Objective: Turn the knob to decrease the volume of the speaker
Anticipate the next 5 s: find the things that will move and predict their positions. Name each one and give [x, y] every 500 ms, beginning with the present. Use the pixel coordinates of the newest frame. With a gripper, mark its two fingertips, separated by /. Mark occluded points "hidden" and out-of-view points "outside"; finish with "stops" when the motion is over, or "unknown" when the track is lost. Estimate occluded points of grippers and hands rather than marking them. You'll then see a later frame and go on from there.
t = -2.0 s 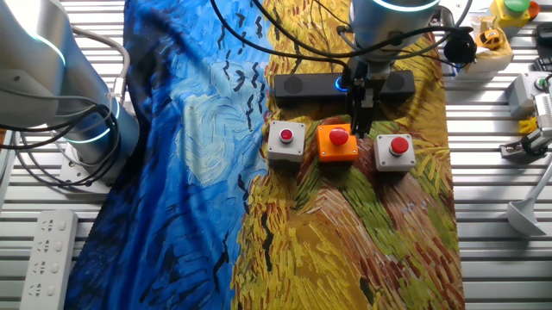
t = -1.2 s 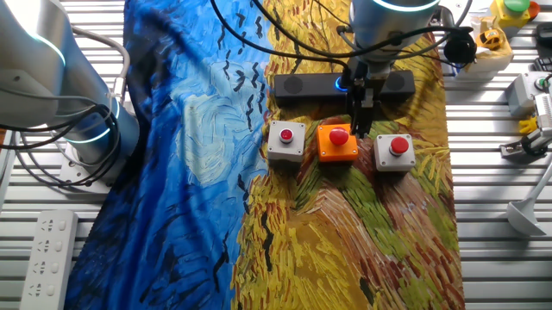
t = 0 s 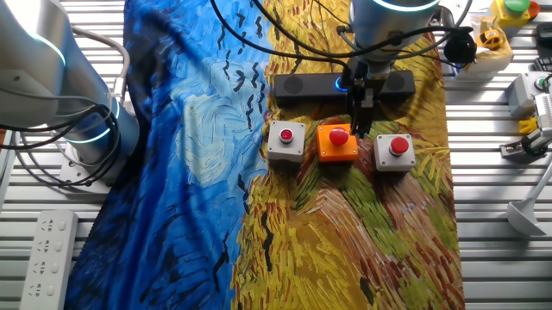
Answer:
gripper: [350, 88]/[354, 132] [348, 94]/[355, 129] [350, 109]/[352, 118] [351, 113]/[351, 113] [353, 113]/[353, 113] [362, 116]/[362, 116] [367, 117]/[367, 117] [367, 117]/[367, 117] [366, 117]/[366, 117] [366, 105]/[366, 105] [362, 91]/[362, 91]

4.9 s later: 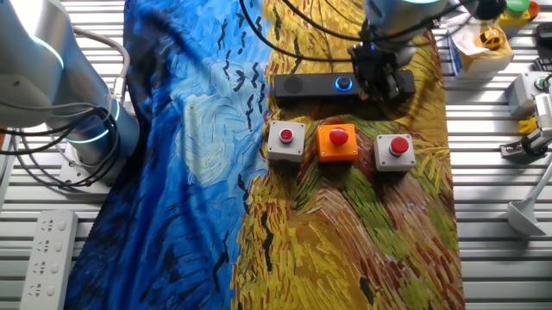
gripper: [363, 92]/[363, 92] [359, 87]/[363, 92] [361, 90]/[361, 90] [359, 86]/[364, 93] [359, 82]/[364, 89] [353, 73]/[359, 81] [350, 70]/[359, 82] stops

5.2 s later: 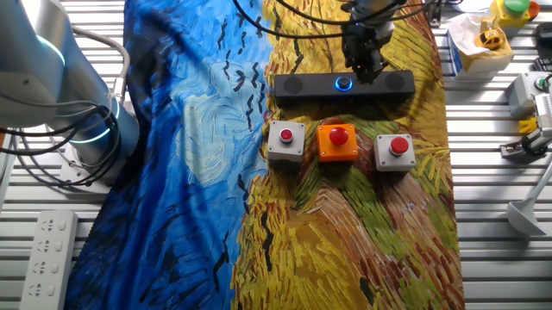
gripper: [350, 69]/[358, 83] [347, 67]/[355, 81] [345, 62]/[353, 76] [344, 62]/[352, 75] [343, 59]/[354, 79] [344, 71]/[355, 92] [342, 73]/[351, 93] [340, 78]/[347, 91] stops

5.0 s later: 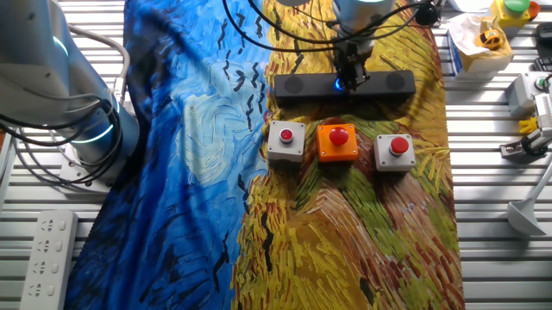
gripper: [341, 81]/[345, 89] [341, 81]/[346, 89] [340, 82]/[347, 89] [338, 83]/[347, 87] [338, 85]/[348, 86] [338, 86]/[348, 85] [338, 87]/[347, 83] [339, 88]/[347, 82] [338, 89]/[348, 82] [330, 89]/[355, 77] [331, 88]/[355, 79]

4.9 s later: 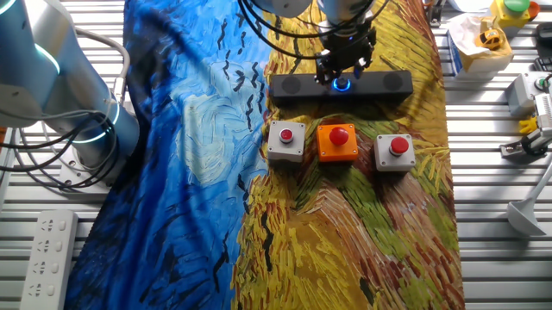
gripper: [331, 88]/[355, 79] [331, 86]/[356, 80] [334, 83]/[359, 82] [336, 80]/[361, 85] [341, 77]/[364, 86] [344, 74]/[363, 88] [345, 73]/[362, 90] [344, 73]/[359, 91] [338, 74]/[353, 91] stops

